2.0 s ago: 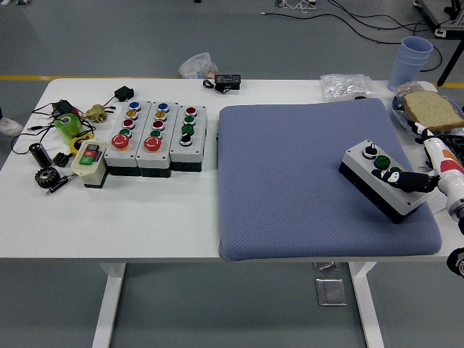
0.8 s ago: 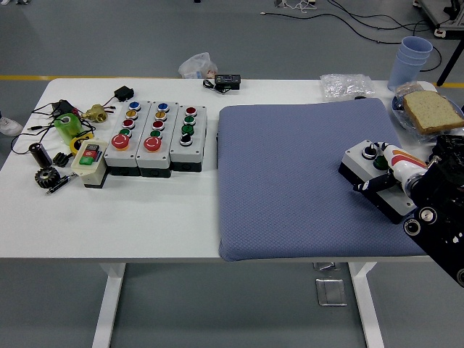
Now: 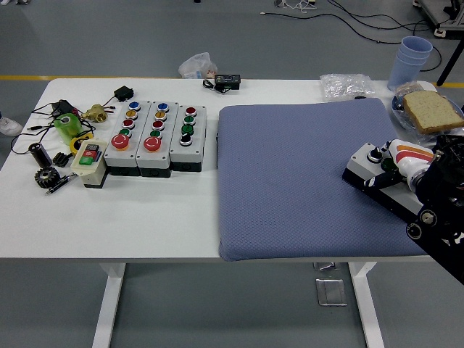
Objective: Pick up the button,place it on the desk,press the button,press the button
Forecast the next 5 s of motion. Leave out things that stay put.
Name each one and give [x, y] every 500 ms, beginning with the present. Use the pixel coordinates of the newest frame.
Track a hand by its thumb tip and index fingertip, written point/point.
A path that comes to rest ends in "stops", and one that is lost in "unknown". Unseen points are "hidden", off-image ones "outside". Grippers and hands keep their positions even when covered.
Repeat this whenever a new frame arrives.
grey four-button control box: [389, 183] [386, 167] [340, 181] [317, 200] [306, 206] [299, 204] [293, 207] [291, 208] [293, 207] [294, 206] [291, 207]
five-fingered robot hand: [365, 183]/[382, 149] [363, 173]/[379, 133] [323, 197]/[319, 149] [303, 220]/[289, 173] [290, 225]/[277, 177] [284, 224]/[271, 176] [278, 227]/[264, 178] [278, 228]/[263, 179] [279, 226]/[265, 179] [277, 223]/[262, 175] [271, 216]/[258, 161]

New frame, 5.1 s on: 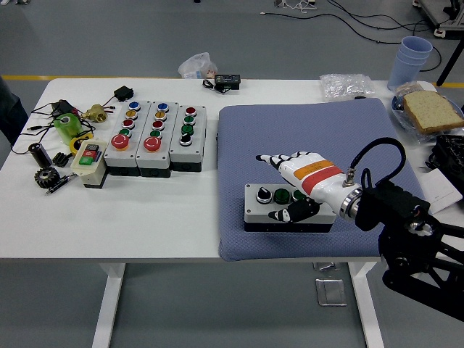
five-fingered robot hand: [270, 215]/[257, 157] [290, 195]/[283, 131] [333, 189]/[335, 152] [357, 187]/[348, 173] [353, 186]/[338, 177] [350, 188]/[334, 180] [356, 191]/[341, 183] [356, 187]/[341, 182] [338, 180]/[324, 178] [333, 180]/[319, 180] [341, 183]/[327, 185]

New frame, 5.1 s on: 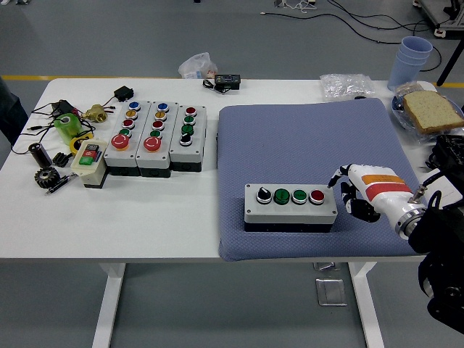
five-fingered robot hand: [343, 184]/[329, 186] [347, 178]/[334, 183] [342, 182]/[328, 187] [332, 181]/[320, 187] [325, 183]/[314, 191] [324, 187]/[313, 194] [324, 191]/[313, 196] [327, 187]/[316, 193] [330, 184]/[320, 191] [326, 188]/[315, 194] [323, 190]/[312, 196]
human hand on the right: outside outside outside outside outside outside [197, 43]/[202, 47] [243, 60]/[247, 65] [248, 64]/[252, 70] [234, 64]/[239, 71] [230, 65]/[234, 70]

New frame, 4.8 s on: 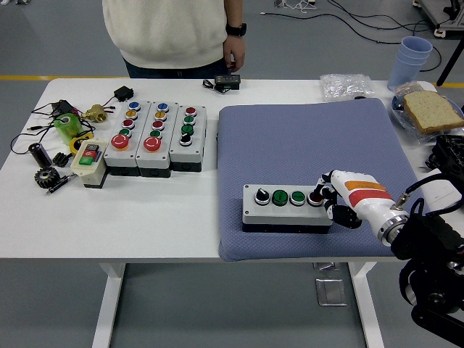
grey four-button control box: [288, 209] [286, 209] [287, 209] [286, 209] [285, 210] [286, 209] [284, 210] [281, 211] [279, 212] [282, 199] [283, 192]
five-fingered robot hand: [324, 191]/[314, 196] [320, 190]/[310, 196] [326, 186]/[316, 193] [323, 190]/[312, 196] [320, 192]/[309, 198] [327, 189]/[317, 194] [323, 193]/[313, 199] [320, 195]/[310, 201] [315, 198]/[306, 203] [319, 188]/[308, 195] [309, 175]/[297, 182]
human hand on the left: outside outside outside [148, 61]/[145, 65] [202, 159]/[202, 170] [216, 190]/[217, 201] [223, 206]/[216, 215] [217, 203]/[211, 212] [234, 182]/[221, 220] [246, 172]/[242, 209] [250, 168]/[249, 203]
human hand on the right: [228, 65]/[233, 71] [231, 65]/[236, 70] [246, 72]/[252, 80] [283, 91]/[291, 102] [279, 103]/[286, 104] [279, 104]/[286, 104] [276, 109]/[283, 104] stops

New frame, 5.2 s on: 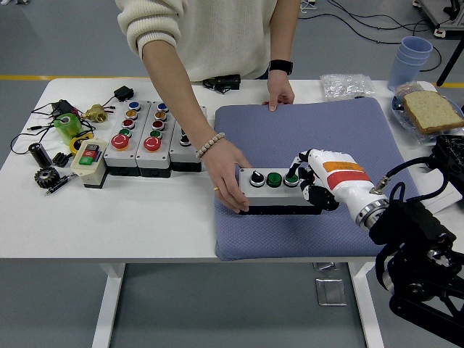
five-fingered robot hand: [301, 170]/[289, 177] [285, 167]/[273, 174] [296, 174]/[283, 174] [317, 181]/[303, 169] [311, 180]/[297, 169] [307, 183]/[293, 173] [307, 188]/[294, 179] [312, 181]/[298, 172] [328, 155]/[320, 138] [372, 118]/[380, 95] [423, 120]/[420, 100]
human hand on the left: [249, 168]/[247, 204] [247, 170]/[245, 210] [243, 171]/[243, 209] [242, 171]/[243, 209] [243, 171]/[244, 209] [243, 172]/[244, 209] [244, 173]/[245, 210] [244, 172]/[246, 210] [249, 166]/[237, 203] [190, 101]/[184, 119] [147, 75]/[157, 74]
human hand on the right: [273, 110]/[281, 104] [273, 110]/[281, 104] [273, 110]/[281, 104] [273, 110]/[281, 104] [273, 110]/[281, 104] [273, 110]/[281, 104] [273, 110]/[281, 104] [273, 110]/[281, 104] [274, 106]/[282, 104] [293, 87]/[300, 89] [304, 77]/[312, 79]

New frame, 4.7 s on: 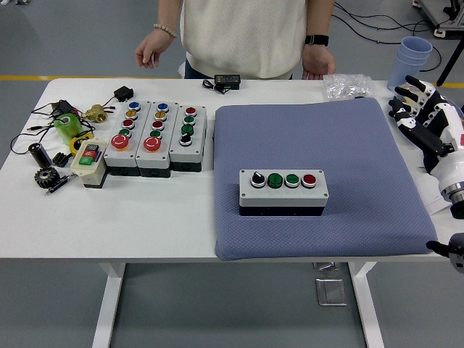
grey four-button control box: [283, 193] [283, 193] [283, 182] [283, 175] [283, 175] [313, 164] [341, 158] [311, 175] [308, 177] stops
blue cushion: [318, 179] [318, 179] [317, 170] [316, 164] stops
five-fingered robot hand: [393, 102]/[407, 78] [444, 133]/[429, 115] [455, 132]/[450, 111] [461, 131]/[463, 109] [460, 127]/[457, 106] [461, 126]/[454, 100] [463, 134]/[461, 104] [463, 138]/[462, 109] outside outside outside
human hand on the left: [146, 62]/[152, 67] [149, 83]/[160, 78] [151, 78]/[161, 73] [152, 75]/[162, 70] [192, 96]/[198, 104] [293, 122]/[285, 148] [324, 127]/[313, 155] [226, 94]/[230, 116] outside outside outside
human hand on the right: [304, 78]/[312, 79] [304, 76]/[312, 79] [303, 72]/[311, 74] [303, 69]/[311, 70] [304, 67]/[312, 70] [303, 63]/[309, 69] [297, 59]/[301, 66] [277, 59]/[280, 66] [187, 65]/[192, 64] outside outside

